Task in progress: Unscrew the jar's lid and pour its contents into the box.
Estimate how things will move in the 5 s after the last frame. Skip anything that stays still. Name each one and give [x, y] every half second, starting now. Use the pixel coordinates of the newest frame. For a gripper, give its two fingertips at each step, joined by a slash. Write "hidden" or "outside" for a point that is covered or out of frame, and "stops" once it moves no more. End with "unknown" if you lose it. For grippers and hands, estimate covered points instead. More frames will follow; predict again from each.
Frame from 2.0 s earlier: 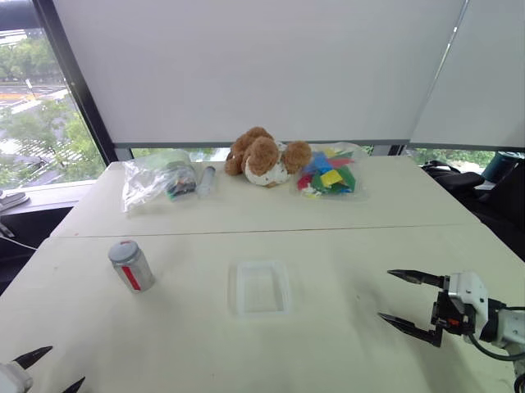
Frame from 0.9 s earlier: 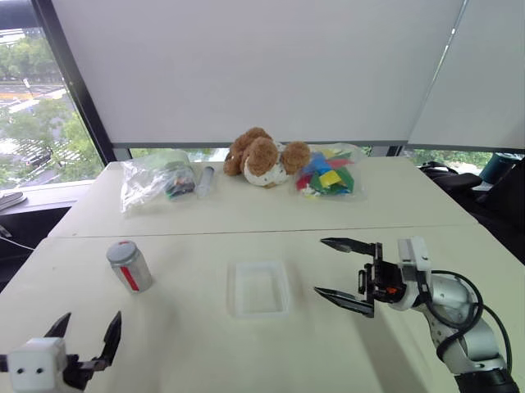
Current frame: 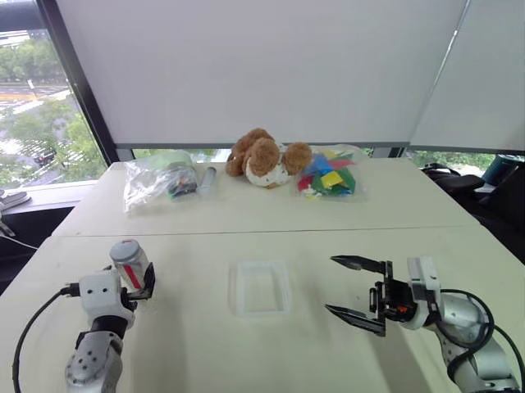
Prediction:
silver jar with red stripe: [132, 267] [138, 265] [189, 260] [225, 260] [231, 266] [239, 271] [249, 277] [233, 254] [242, 259] stops
round grey lid: [124, 251] [131, 250] [184, 239] [221, 238] [228, 243] [236, 248] [247, 253] [227, 231] [238, 236] stops
left gripper: [111, 264]/[152, 262] [121, 256]/[153, 253] [184, 245]/[205, 257] [224, 242]/[242, 261] [230, 247]/[248, 268] [237, 251]/[256, 276] [246, 255]/[267, 287] [230, 237]/[249, 255] [239, 241]/[259, 262] stops
right gripper: [330, 257]/[324, 305] [330, 256]/[323, 303] [262, 218]/[255, 258] [217, 209]/[206, 246] [217, 222]/[211, 256] [221, 234]/[226, 264] [222, 228]/[248, 276] [233, 205]/[235, 245] [221, 210]/[217, 248] [225, 214]/[224, 251] [241, 217]/[242, 251]

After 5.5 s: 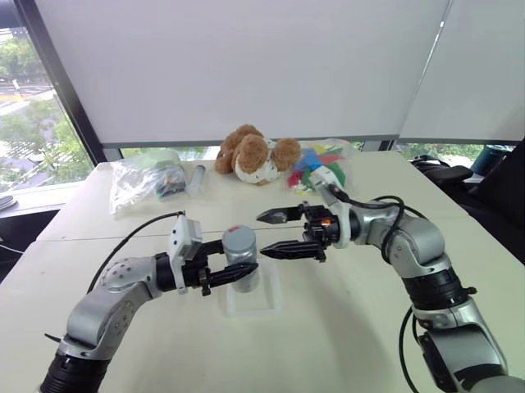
silver jar with red stripe: [242, 261] [243, 261] [243, 261] [243, 261] [243, 261] [242, 261] [230, 255] [220, 245] [202, 239] [209, 232] [229, 222]
round grey lid: [239, 239] [240, 239] [240, 239] [240, 239] [240, 239] [245, 210] [306, 214] [349, 254] [365, 269] [372, 273] [372, 273]
left gripper: [240, 243]/[258, 264] [240, 243]/[259, 265] [240, 243]/[259, 264] [240, 243]/[258, 264] [240, 243]/[258, 265] [240, 242]/[258, 265] [229, 239]/[246, 259] [218, 229]/[236, 247] [202, 223]/[217, 242] [213, 219]/[224, 241] [232, 234]/[243, 214]
right gripper: [256, 219]/[259, 251] [214, 216]/[208, 253] [221, 219]/[217, 254] [241, 223]/[247, 259] [230, 220]/[235, 257] [235, 201]/[239, 220] [305, 201]/[299, 217] [357, 233]/[342, 248] [363, 227]/[349, 260] [343, 259]/[339, 300] [344, 258]/[336, 297]

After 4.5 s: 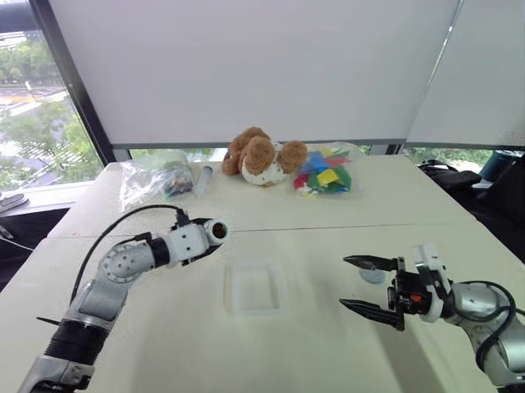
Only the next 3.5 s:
silver jar with red stripe: [209, 232] [229, 222] [225, 229] [213, 238] [185, 248] [98, 269] stops
left gripper: [213, 219]/[224, 241] [232, 234]/[243, 214] [229, 232]/[240, 227] [216, 231]/[228, 241] [180, 235]/[203, 250] [84, 262]/[112, 255] [78, 267]/[121, 263] [77, 288]/[112, 298]
right gripper: [343, 259]/[339, 300] [344, 258]/[336, 297] [339, 255]/[332, 294] [334, 252]/[327, 291] [324, 245]/[318, 286] [302, 242]/[297, 287] [312, 243]/[307, 287] [363, 263]/[358, 306]

